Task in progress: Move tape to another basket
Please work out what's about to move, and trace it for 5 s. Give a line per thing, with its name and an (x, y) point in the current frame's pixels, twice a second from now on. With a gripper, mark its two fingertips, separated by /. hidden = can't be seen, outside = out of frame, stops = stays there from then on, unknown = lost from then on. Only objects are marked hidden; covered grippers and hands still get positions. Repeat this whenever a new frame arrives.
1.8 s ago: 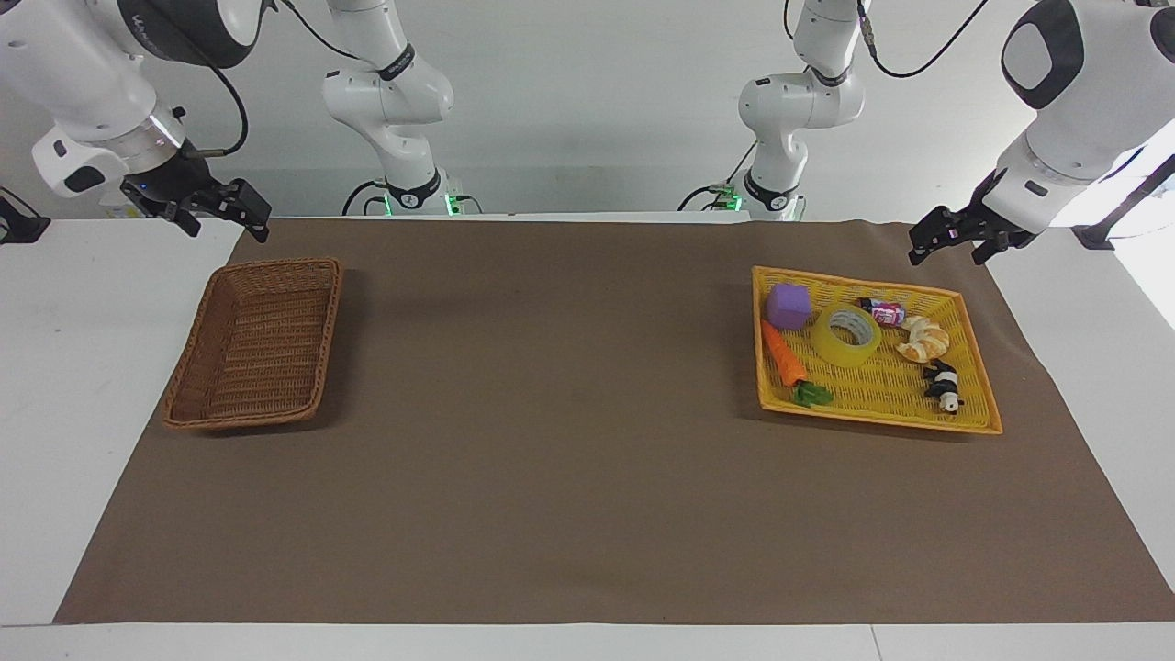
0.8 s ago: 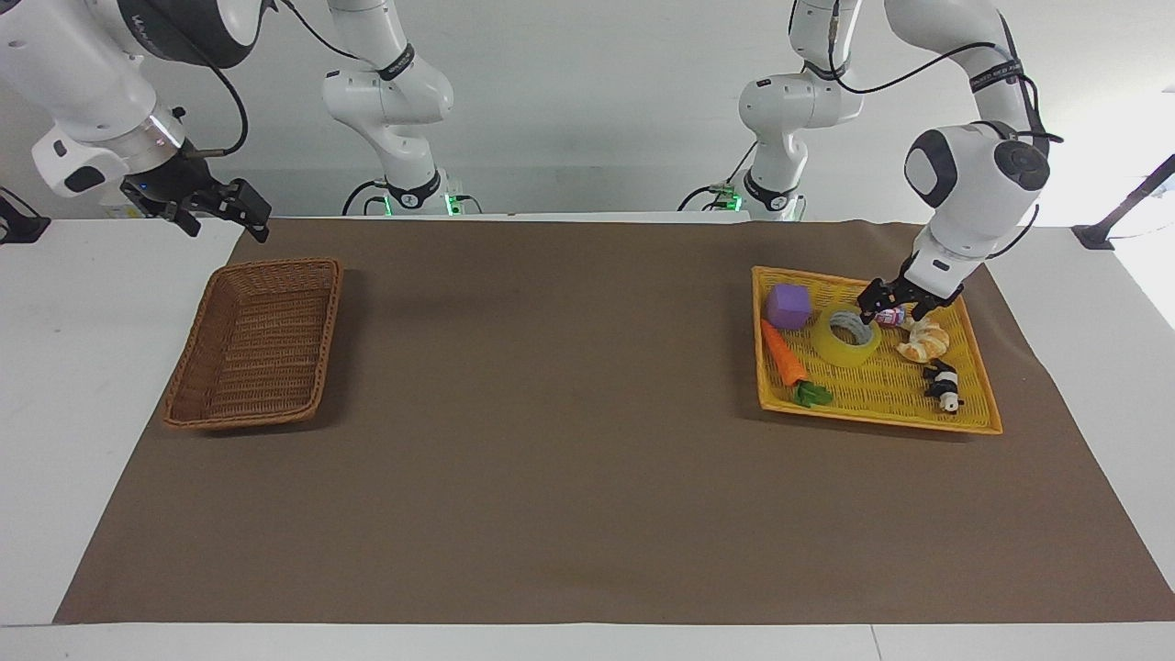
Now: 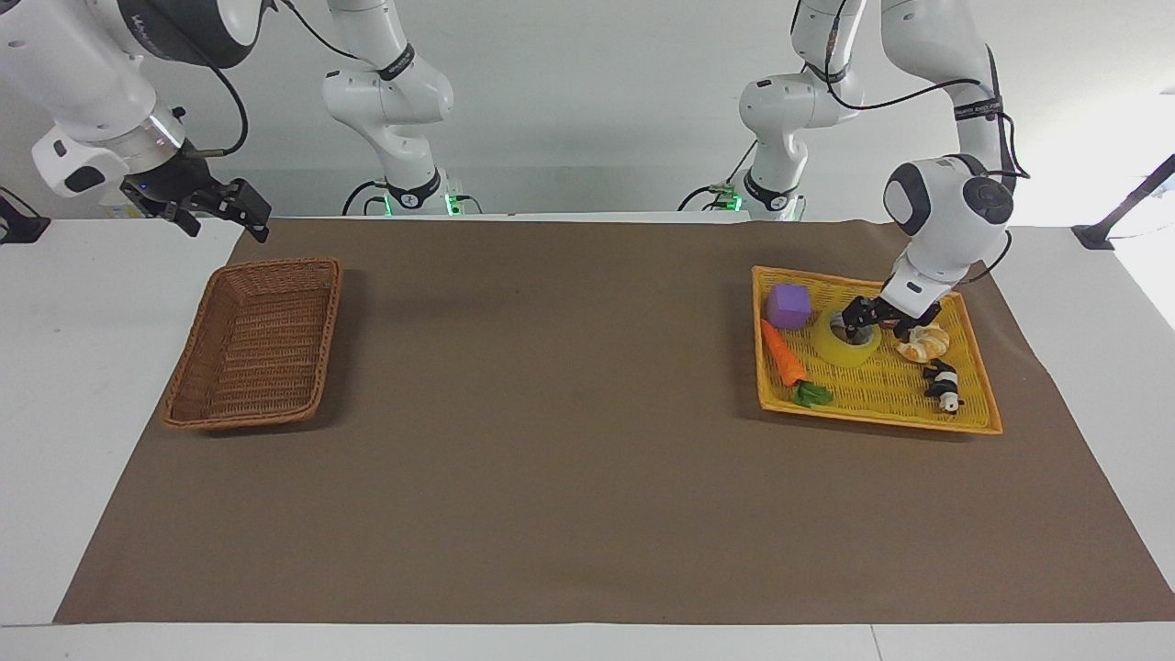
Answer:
yellow tape roll: (846, 334) (847, 338) (847, 339) (787, 338) (696, 328) (666, 320) (647, 312) stops
robot's left gripper: (851, 338)/(896, 337) (857, 348)/(877, 347) (879, 344)/(890, 344) (792, 349)/(803, 348) (703, 338)/(715, 337) (681, 331)/(693, 331) (667, 326)/(678, 325) (651, 318)/(663, 318) stops
robot's right gripper: (199, 232)/(262, 237) (199, 232)/(262, 237) (199, 231)/(262, 237) (199, 231)/(262, 237) (199, 231)/(263, 236) (278, 253)/(329, 231) (460, 288)/(500, 260) (554, 331)/(588, 305) (587, 325)/(617, 297) (593, 325)/(623, 297) (603, 323)/(632, 296)

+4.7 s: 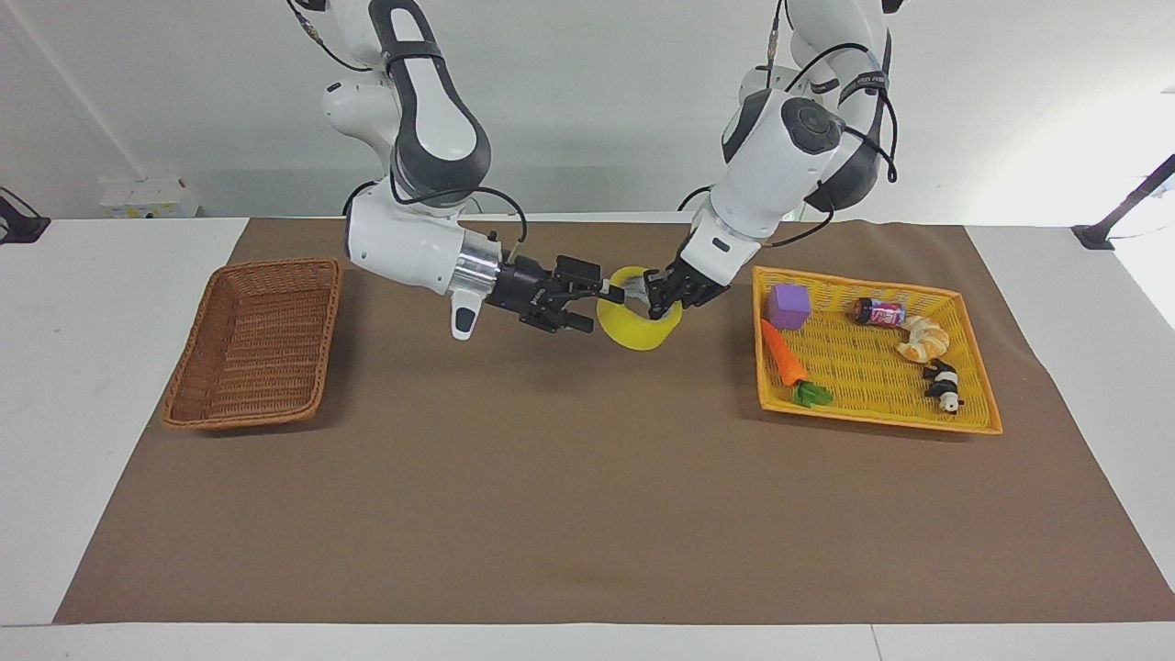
yellow tape roll: (639, 308) (643, 310) (643, 310) (644, 310) (643, 313) (637, 317) (566, 325) (387, 331) (283, 314) (275, 321) (274, 331)
robot's left gripper: (655, 320)/(667, 319) (657, 321)/(669, 320) (658, 321)/(670, 321) (659, 322)/(670, 321) (651, 320)/(683, 319) (754, 309)/(801, 303) (898, 316)/(951, 309) (945, 306)/(1003, 300) (964, 304)/(1021, 296) (958, 301)/(1014, 294) (942, 277)/(1000, 272)
robot's right gripper: (594, 325)/(623, 298) (608, 323)/(636, 297) (611, 322)/(635, 301) (617, 321)/(634, 305) (616, 322)/(633, 306) (612, 323)/(629, 307) (556, 332)/(571, 317) (339, 339)/(351, 326) (246, 306)/(258, 294) (260, 327)/(272, 314) (230, 332)/(258, 310)

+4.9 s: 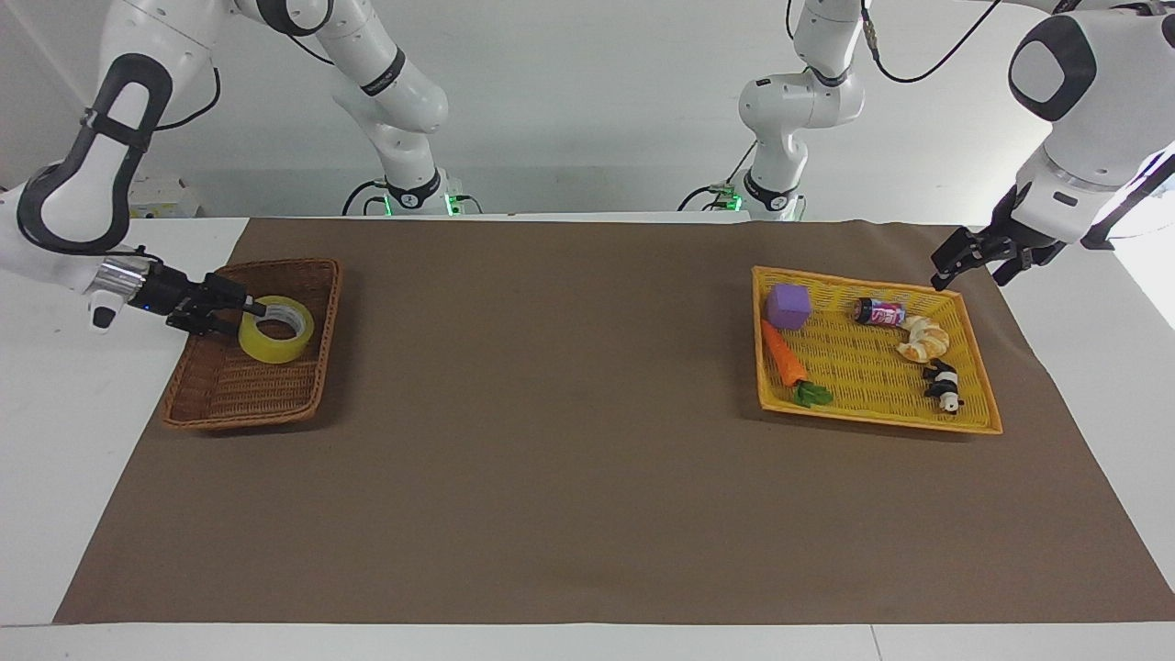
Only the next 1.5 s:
robot's left gripper: (942, 285)/(1000, 279) (932, 263)/(990, 259) stops
robot's right gripper: (243, 332)/(265, 314) (193, 327)/(241, 302) (192, 267)/(256, 263) (198, 251)/(263, 250)

